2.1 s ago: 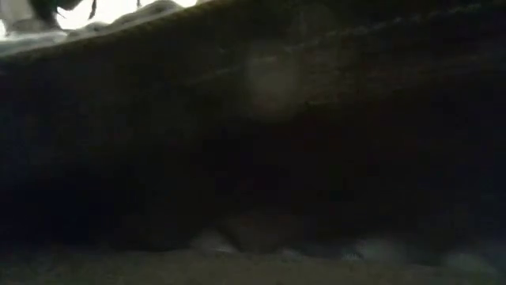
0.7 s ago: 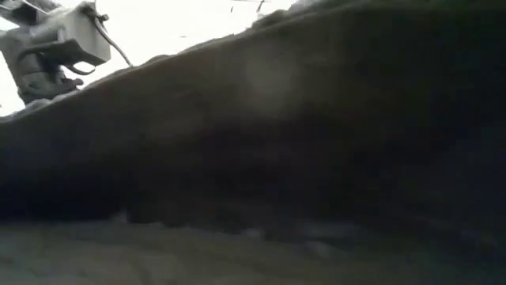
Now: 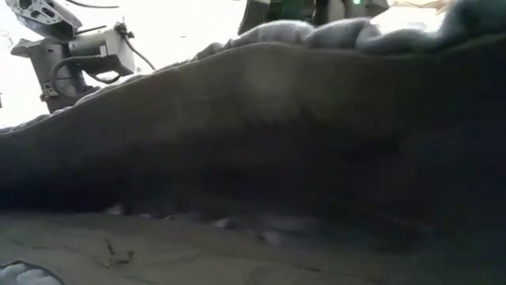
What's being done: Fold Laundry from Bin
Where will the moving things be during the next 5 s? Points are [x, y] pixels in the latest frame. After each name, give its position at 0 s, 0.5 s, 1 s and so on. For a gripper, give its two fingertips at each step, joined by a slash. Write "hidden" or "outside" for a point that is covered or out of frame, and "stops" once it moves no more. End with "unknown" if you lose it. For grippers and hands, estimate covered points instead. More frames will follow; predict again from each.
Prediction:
dark gray shorts: [257, 168] [257, 175] [257, 182] [257, 184] [257, 184] [257, 184] [257, 184] [256, 187] [255, 190] stops
robot's left gripper: [83, 192]/[83, 192] [98, 189]/[98, 189] [145, 134]/[145, 134] [170, 52]/[169, 40] [163, 55]/[157, 21] [174, 66]/[171, 37] [171, 93]/[169, 67] [162, 98]/[158, 71] [158, 99]/[152, 72] [105, 151]/[97, 140] [72, 181]/[72, 181]
robot's right gripper: [308, 203]/[308, 203] [318, 199]/[318, 199] [328, 98]/[331, 101] [410, 12]/[466, 51] [365, 96]/[454, 133] [415, 125]/outside [392, 139]/[486, 151] [414, 154]/outside [405, 206]/outside [418, 236]/[504, 245] [463, 224]/[470, 225]

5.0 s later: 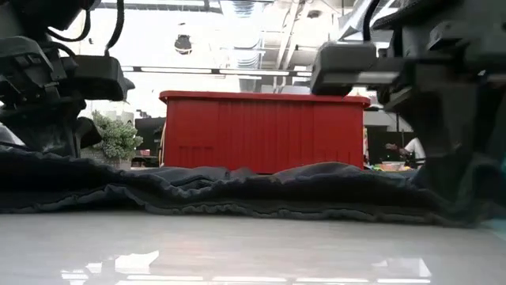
dark gray shorts: [251, 190] [237, 168] [227, 161] [235, 159] [244, 158] [237, 157] [227, 155] [217, 157] [206, 162] [210, 170] [212, 170]
robot's left gripper: [72, 181]/[72, 181] [85, 174]/[85, 174] [116, 209]/[116, 209] [176, 213]/[176, 213] [126, 143]/[126, 143] [43, 195]/[43, 195] [94, 197]/[94, 197] [118, 191]/[118, 191] [128, 179]/[128, 179] [113, 171]/[113, 171] [57, 146]/[57, 146]
robot's right gripper: [463, 224]/[470, 225] [350, 120]/[355, 121] [279, 80]/[283, 82] [285, 70]/[288, 72] [316, 66]/[320, 68] [314, 63]/[317, 65] outside [188, 23]/[191, 27] [142, 74]/[145, 77] [119, 144]/[122, 147] [142, 161]/[145, 163]

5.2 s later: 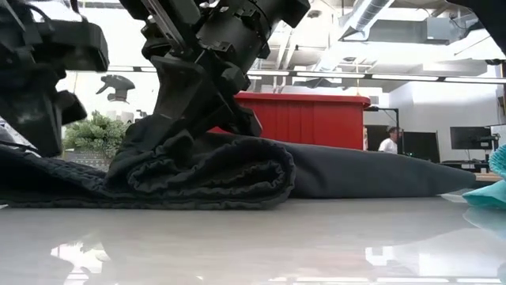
dark gray shorts: [213, 170] [213, 170] [204, 163] [202, 163] [200, 161] [198, 161] [198, 162] [198, 162] [200, 162] [204, 164] [210, 168]
robot's left gripper: [55, 155]/[55, 155] [54, 193]/[54, 193] [77, 200]/[77, 200] [78, 201]/[78, 201] [76, 190]/[76, 190] [91, 129]/[91, 129] [101, 14]/[101, 14] [103, 41]/[103, 41] [99, 96]/[99, 96] [61, 133]/[61, 133] [62, 144]/[62, 144]
robot's right gripper: [143, 162]/[146, 164] [140, 144]/[143, 147] [109, 98]/[117, 107] [93, 78]/[125, 117] [72, 50]/[111, 109] [69, 42]/[104, 103] [79, 60]/[110, 108] [73, 54]/[105, 105] [73, 55]/[107, 106] [105, 74]/[137, 128] [325, 31]/[311, 61]

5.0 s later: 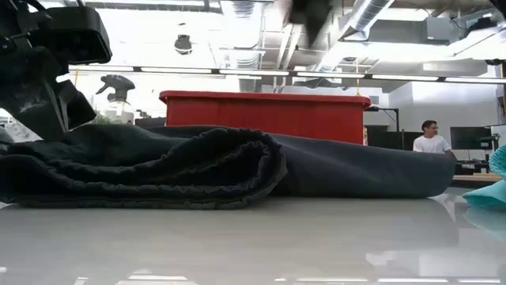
dark gray shorts: [210, 168] [208, 168] [206, 169] [206, 169] [206, 169] [189, 168] [167, 166] [146, 165] [141, 166] [138, 165] [136, 167]
robot's left gripper: [62, 144]/[62, 144] [66, 150]/[66, 150] [50, 166]/[50, 166] [52, 166]/[52, 166] [52, 166]/[52, 166] [50, 166]/[50, 166] [41, 165]/[41, 165] [30, 163]/[30, 163] [23, 165]/[23, 165] [17, 165]/[17, 165] [11, 164]/[11, 164]
robot's right gripper: [325, 31]/[311, 61] [389, 72]/[365, 85] [391, 137]/[369, 141] [383, 158]/[360, 163] [381, 172]/[369, 173] [329, 127]/[329, 127] [236, 74]/[236, 74] [178, 86]/[178, 86] [137, 99]/[140, 102] [130, 80]/[142, 93] [149, 64]/[160, 80]

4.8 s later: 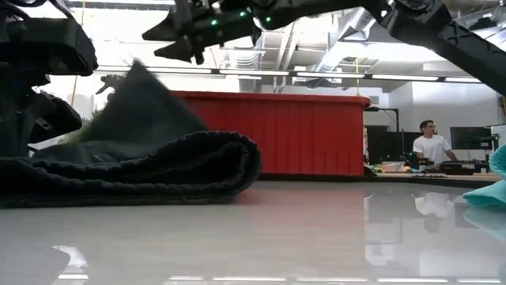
dark gray shorts: [136, 163] [136, 173] [138, 173] [138, 173] [138, 173] [138, 173] [138, 173] [140, 172] [144, 170] [147, 173] [149, 174]
robot's left gripper: [7, 166]/[7, 166] outside [61, 137]/[61, 137] [32, 105]/[32, 105] [33, 99]/[33, 99] [27, 98]/[27, 98] [33, 99]/[33, 99] [36, 99]/[36, 99] [36, 99]/[36, 99] [49, 95]/[49, 95] [68, 97]/[68, 97]
robot's right gripper: [145, 44]/[157, 59] [173, 66]/[179, 83] [182, 48]/[182, 48] [105, 80]/[105, 81] [23, 31]/[66, 63] outside/[41, 123] [24, 159]/[66, 160] [55, 171]/[63, 171] [71, 118]/[71, 118] [74, 137]/[78, 138] [19, 90]/[50, 119]

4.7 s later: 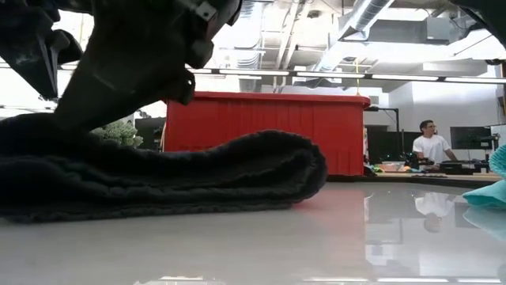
dark gray shorts: [149, 174] [149, 174] [149, 174] [162, 175] [219, 180] [225, 175] stops
robot's left gripper: [52, 96]/[52, 96] [72, 97]/[72, 97] [77, 65]/[77, 65] [92, 46]/[92, 46] [117, 90]/[117, 90] [150, 94]/[150, 94] [155, 40]/[153, 34] [106, 56]/[101, 50] [107, 42]/[104, 34] [123, 39]/[121, 29] [131, 59]/[130, 49]
robot's right gripper: [52, 130]/[60, 134] [3, 46]/[40, 90] [52, 37]/[54, 40] [27, 132]/[27, 132] [295, 240]/[295, 240] [366, 195]/[366, 195] [354, 76]/[354, 79] [197, 56]/[216, 69] outside outside [300, 60]/[300, 60]

